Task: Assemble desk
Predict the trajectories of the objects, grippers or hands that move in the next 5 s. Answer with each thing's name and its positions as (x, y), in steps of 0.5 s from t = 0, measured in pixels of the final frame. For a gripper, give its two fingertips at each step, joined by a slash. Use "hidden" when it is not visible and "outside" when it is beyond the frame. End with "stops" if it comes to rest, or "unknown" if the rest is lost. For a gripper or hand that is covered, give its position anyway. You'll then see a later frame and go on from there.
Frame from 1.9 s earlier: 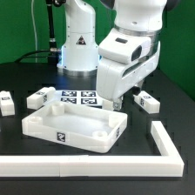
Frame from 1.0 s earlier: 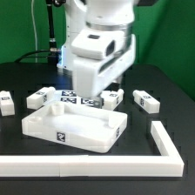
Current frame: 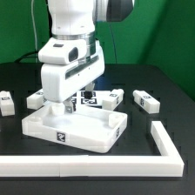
white desk top: (76, 126) (76, 126) (76, 126) (76, 124) (76, 122) (79, 122) (84, 123) (96, 124) (104, 126) (101, 128) (99, 131)
gripper: (72, 111)/(86, 100) (73, 112)/(87, 101) (75, 117)/(88, 107) (89, 117)/(102, 107) (95, 112)/(96, 111) (95, 112)/(96, 111) (95, 113)/(96, 112) (112, 111)/(113, 110) (115, 113)/(115, 112) (112, 115)/(112, 115) (109, 121)/(108, 120)

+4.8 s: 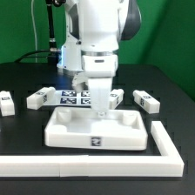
white desk top: (96, 128) (103, 135) (110, 141) (112, 143) stops
gripper: (102, 116)/(102, 115) (111, 125)/(111, 124) (112, 128)/(112, 127) (112, 128)/(112, 127) (113, 134)/(110, 122) (113, 135)/(110, 121) (126, 115)/(128, 103) (139, 108)/(148, 98) (141, 107)/(153, 98) (141, 107)/(153, 98) (149, 101)/(168, 95)

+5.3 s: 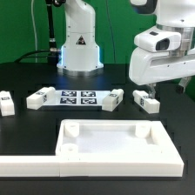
white desk leg: (147, 102) (147, 102) (147, 102) (147, 102) (147, 102) (147, 102) (146, 101) (148, 94) (150, 85) (149, 73) (147, 71)
gripper: (157, 98)/(179, 93) (150, 94)/(172, 90) (148, 95)/(169, 91) (147, 103)/(169, 98) (147, 108)/(167, 103) (147, 109)/(164, 104) (151, 108)/(160, 105) (151, 107)/(160, 105) (152, 79)/(162, 77) (155, 75)/(166, 72) (152, 67)/(164, 64)

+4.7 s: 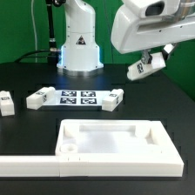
white desk leg: (147, 67) (147, 73) (147, 79) (148, 87) (153, 99) (155, 107) (152, 107) (156, 112) (159, 117) (159, 124) (159, 124)
gripper: (149, 62)/(161, 59) (154, 69)/(166, 66) (153, 47)/(168, 46) (141, 64)/(157, 63) (155, 81)/(170, 79) (149, 83)/(163, 81) (149, 85)/(162, 83) (151, 88)/(164, 87) (155, 94)/(168, 92) (155, 102)/(168, 100) (156, 103)/(169, 101)

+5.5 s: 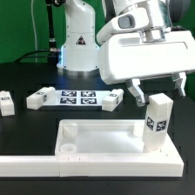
white desk top: (110, 142) (110, 142) (110, 142) (110, 142) (110, 142) (110, 142) (111, 140) (111, 138) (111, 141) (112, 142) (112, 143)
white desk leg: (157, 124) (157, 124) (158, 124) (163, 125) (166, 125) (166, 125) (164, 125) (158, 123) (156, 124) stops
gripper: (148, 104)/(177, 99) (148, 104)/(177, 99) (148, 105)/(178, 96) (161, 100)/(191, 90) (152, 108)/(183, 99) (153, 115)/(185, 105) (159, 114)/(178, 109) (155, 113)/(173, 111) (153, 111)/(170, 112) (156, 111)/(169, 114) (150, 108)/(180, 111)

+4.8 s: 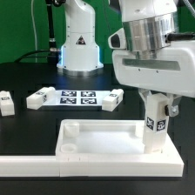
white desk leg: (156, 124) (156, 124) (156, 124) (155, 124) (149, 123) (152, 123) (153, 123) (157, 125) stops
gripper: (155, 111)/(169, 114) (148, 109)/(184, 109) (147, 111)/(180, 106) (152, 111)/(177, 106) (140, 111)/(157, 110) (146, 109)/(159, 111) (150, 108)/(160, 112) (159, 109)/(162, 114) (151, 107)/(176, 112) (143, 110)/(180, 109) (149, 114)/(173, 112)

